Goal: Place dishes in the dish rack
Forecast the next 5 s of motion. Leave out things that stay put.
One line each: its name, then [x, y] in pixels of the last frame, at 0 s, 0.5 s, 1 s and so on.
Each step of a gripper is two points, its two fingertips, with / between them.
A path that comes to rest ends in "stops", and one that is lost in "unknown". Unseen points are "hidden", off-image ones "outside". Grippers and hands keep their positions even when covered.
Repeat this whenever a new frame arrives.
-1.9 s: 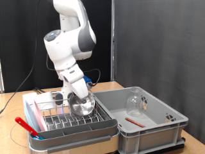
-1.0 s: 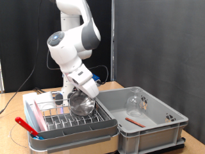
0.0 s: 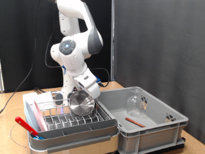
stainless steel pot: [82, 103] [82, 104] [82, 104] [82, 104] [81, 104] [75, 108] [69, 112] [66, 114] [64, 116] stops
robot gripper: [94, 99]/[82, 92] [94, 100]/[83, 94] [95, 99]/[84, 94] [94, 97]/[84, 92] [85, 98]/[80, 92] [70, 108]/[69, 99] [67, 111]/[66, 101] [73, 107]/[71, 98] [78, 102]/[74, 94] [91, 97]/[78, 93] [105, 94]/[85, 94]

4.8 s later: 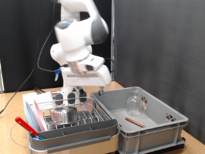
robot gripper: [101, 95]/[82, 94] [111, 92]/[90, 94] [127, 84]/[105, 90] [133, 83]/[115, 90] [138, 82]/[123, 89] [143, 81]/[130, 88] [145, 85]/[133, 92] [146, 98]/[134, 106] [148, 111]/[136, 119] [149, 120]/[138, 128] [148, 126]/[137, 134]

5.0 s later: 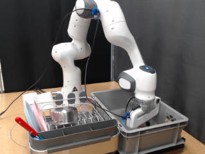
reddish-brown wooden spoon: [144, 127] [144, 127] [143, 128] [143, 123] [143, 113] [143, 104] [144, 97] [143, 83] [138, 75] [136, 74] [135, 71]
robot gripper: [148, 126]/[137, 134] [147, 127]/[137, 134] [144, 128]/[140, 131] [143, 122]/[141, 124] [142, 112]/[141, 114] [142, 102]/[140, 104] [143, 96]/[141, 97] [143, 81]/[141, 83] [138, 73]/[136, 75] [136, 72]/[134, 74] [136, 69]/[134, 70]

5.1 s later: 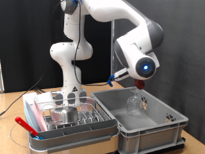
reddish-brown wooden spoon: [135, 70] [134, 70] [138, 69] [139, 67] [139, 67] [140, 69] [136, 69] [131, 67] [125, 66] [120, 68] [115, 72]
robot gripper: [136, 69]/[134, 70] [135, 69]/[133, 70] [139, 68]/[137, 69] [140, 66]/[138, 66] [140, 67]/[138, 66] [140, 69]/[139, 68] [137, 69]/[136, 68] [132, 68]/[130, 66] [126, 66]/[125, 65] [120, 69]/[119, 68] [116, 74]/[114, 73]

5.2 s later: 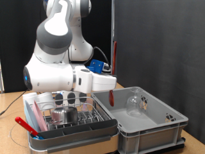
reddish-brown wooden spoon: [113, 74] [109, 81] [106, 89] [105, 97] [104, 104] [105, 110] [110, 114] [129, 127] hidden hidden hidden
robot gripper: [114, 77]/[112, 75] [109, 84]/[108, 82] [106, 92]/[105, 91] [105, 100]/[104, 98] [105, 107]/[103, 106] [106, 113]/[104, 111] [110, 116]/[106, 110] [116, 120]/[106, 108] [119, 120]/[109, 108] [123, 119]/[112, 107] [128, 107]/[117, 97]

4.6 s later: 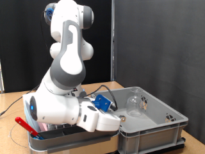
robot gripper: [123, 119]/[113, 107] [130, 104]/[118, 94] [132, 96]/[119, 88] [135, 105]/[118, 97] [143, 110]/[123, 101] [144, 116]/[123, 105] [144, 116]/[122, 107] [143, 117]/[121, 109] [144, 121]/[123, 114] [149, 123]/[127, 118] [152, 127]/[130, 122]

